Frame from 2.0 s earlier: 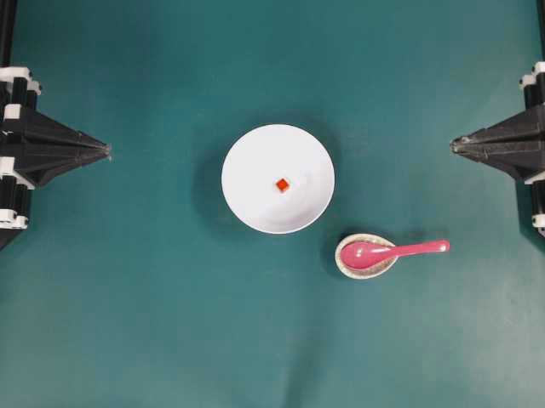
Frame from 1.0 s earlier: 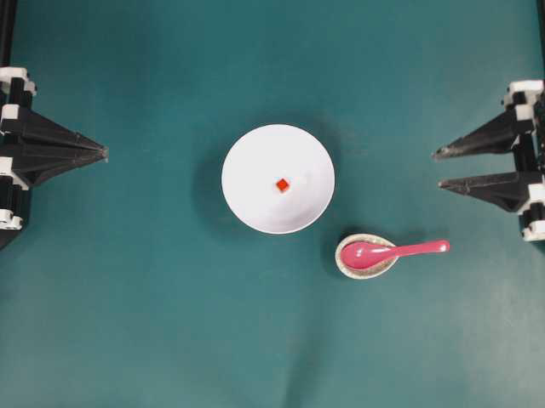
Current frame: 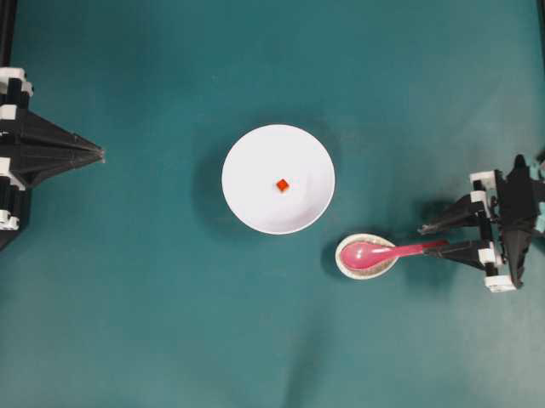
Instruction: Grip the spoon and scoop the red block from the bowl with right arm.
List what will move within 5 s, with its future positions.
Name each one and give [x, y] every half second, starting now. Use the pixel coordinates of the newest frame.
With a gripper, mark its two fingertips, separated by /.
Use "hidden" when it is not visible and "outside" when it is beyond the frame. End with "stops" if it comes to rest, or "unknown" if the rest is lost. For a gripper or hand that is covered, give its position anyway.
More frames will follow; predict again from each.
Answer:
pink spoon: [390, 252] [390, 252] [390, 252] [390, 253] [388, 254] [365, 242] [339, 196] [317, 168] [313, 175] [315, 181] [292, 180]
small red block: [282, 184] [282, 184] [282, 184] [282, 184] [282, 184] [282, 184] [282, 184] [282, 184] [282, 184] [280, 186] [263, 193]
robot's right gripper: [434, 265]/[428, 223] [432, 272]/[426, 231] [432, 272]/[426, 231] [428, 272]/[423, 235] [426, 271]/[421, 240] [410, 268]/[406, 237] [382, 217]/[381, 185] [334, 180]/[348, 157] [332, 186]/[348, 163] [330, 193]/[344, 169] [307, 196]/[320, 173]

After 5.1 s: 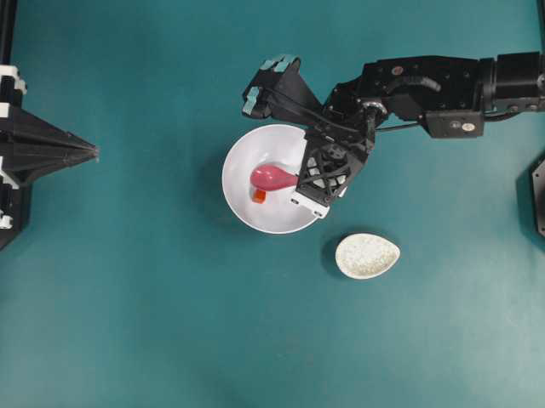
pink spoon: [285, 179] [301, 181] [314, 183] [309, 188] [296, 193] [292, 188] [300, 183] [287, 176] [277, 176] [271, 181] [272, 175]
small red block: [259, 196] [266, 194] [272, 193] [270, 192] [263, 184] [261, 175] [268, 174] [251, 173] [242, 175] [241, 178] [242, 170]
robot's right gripper: [304, 199]/[317, 176] [326, 197]/[337, 172] [336, 201]/[346, 175] [333, 206]/[344, 180] [319, 211]/[329, 185] [308, 204]/[319, 179] [324, 203]/[334, 177] [311, 198]/[322, 173] [296, 197]/[308, 173] [291, 204]/[302, 179] [292, 199]/[304, 175]

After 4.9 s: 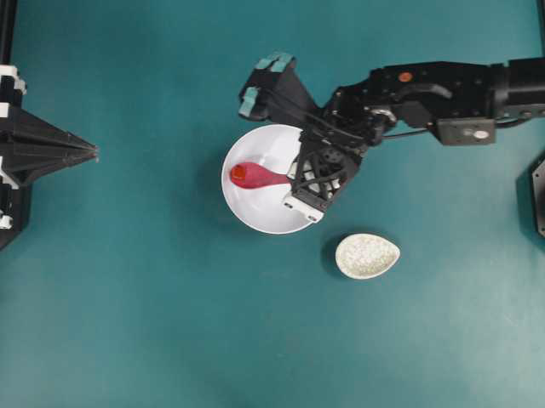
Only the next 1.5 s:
pink spoon: [269, 178] [285, 162] [292, 141] [294, 138]
small red block: [238, 173] [258, 155] [261, 132] [262, 128]
robot's right gripper: [289, 200]/[301, 176] [316, 195]/[326, 171] [326, 174]/[334, 147] [328, 173]/[336, 145]

